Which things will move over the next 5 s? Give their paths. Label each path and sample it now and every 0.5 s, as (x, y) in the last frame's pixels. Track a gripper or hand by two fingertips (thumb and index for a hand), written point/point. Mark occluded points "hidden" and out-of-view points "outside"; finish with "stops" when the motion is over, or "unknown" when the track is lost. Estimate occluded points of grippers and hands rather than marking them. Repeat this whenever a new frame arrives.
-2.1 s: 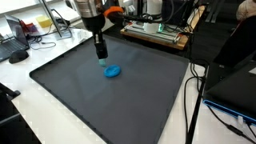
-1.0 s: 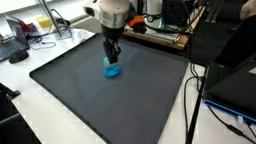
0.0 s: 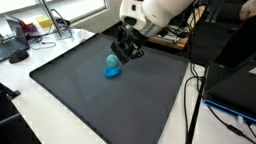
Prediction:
teal spoon: (114, 60) (114, 62) (114, 64) (115, 67) (117, 65) (118, 60) (117, 56) (110, 51) (106, 50) (108, 52) (110, 54)
gripper: (118, 49)/(123, 57) (119, 52)/(125, 59) (120, 56)/(126, 62) (121, 60)/(127, 65) (121, 57)/(129, 62) (120, 48)/(129, 54) (113, 41)/(123, 46) (103, 35)/(111, 38) (99, 36)/(105, 39) (101, 36)/(107, 39) (101, 40)/(104, 40)

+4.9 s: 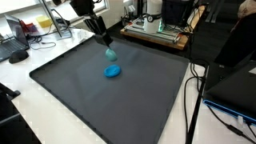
teal spoon: (110, 53) (110, 57) (111, 60) (111, 64) (110, 64) (109, 64) (108, 63) (106, 62) (103, 59) (101, 56) (98, 55)
gripper: (102, 39)/(106, 40) (101, 43)/(103, 43) (103, 52)/(104, 53) (102, 54)/(103, 55) (101, 55)/(101, 56) (100, 55)/(100, 56) (98, 54)/(98, 55) (97, 54)/(97, 55) (98, 53)/(98, 53) (92, 46)/(93, 46) (91, 42)/(92, 43)

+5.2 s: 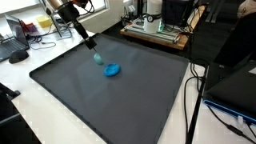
teal spoon: (97, 57) (97, 59) (96, 58) (95, 58) (100, 57) (101, 56) (102, 54) (105, 52) (104, 56) (101, 62) (99, 66)
gripper: (91, 44)/(91, 45) (93, 45)/(93, 48) (93, 44)/(93, 48) (95, 44)/(94, 49) (101, 43)/(101, 49) (102, 41)/(102, 48) (103, 40)/(103, 47) (108, 39)/(108, 48) (107, 47)/(109, 57) (104, 55)/(107, 63) (102, 60)/(105, 69)

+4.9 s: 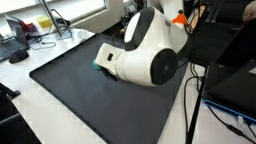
teal spoon: (99, 66) (99, 65) (99, 65) (99, 64) (103, 62) (108, 60) (114, 57) (112, 55) (109, 53) (111, 53) (108, 49)
gripper: (103, 60)/(106, 68) (102, 56)/(106, 65) (98, 54)/(102, 62) (95, 52)/(99, 60) (99, 49)/(104, 56) (106, 47)/(111, 52) (114, 44)/(119, 49) (115, 39)/(120, 43) (111, 37)/(116, 41) (110, 39)/(116, 41) (106, 34)/(111, 36)

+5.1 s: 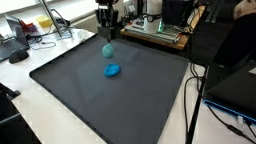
teal spoon: (108, 49) (106, 51) (104, 56) (101, 58) (99, 60) (97, 62) (96, 62) (96, 62) (99, 60) (105, 49) (110, 37)
human hand: outside outside (204, 0)/(209, 5) (201, 2)/(206, 9) (199, 6)/(203, 14) (199, 9)/(202, 17) (203, 7)/(206, 15) (210, 2)/(214, 10) outside outside outside
gripper: (105, 34)/(110, 35) (102, 36)/(107, 38) (98, 43)/(103, 44) (95, 46)/(98, 46) (92, 48)/(95, 48) (91, 49)/(93, 50) (89, 50)/(89, 53) (88, 49)/(89, 54) (94, 47)/(97, 53) (101, 32)/(106, 38) (111, 12)/(118, 17)

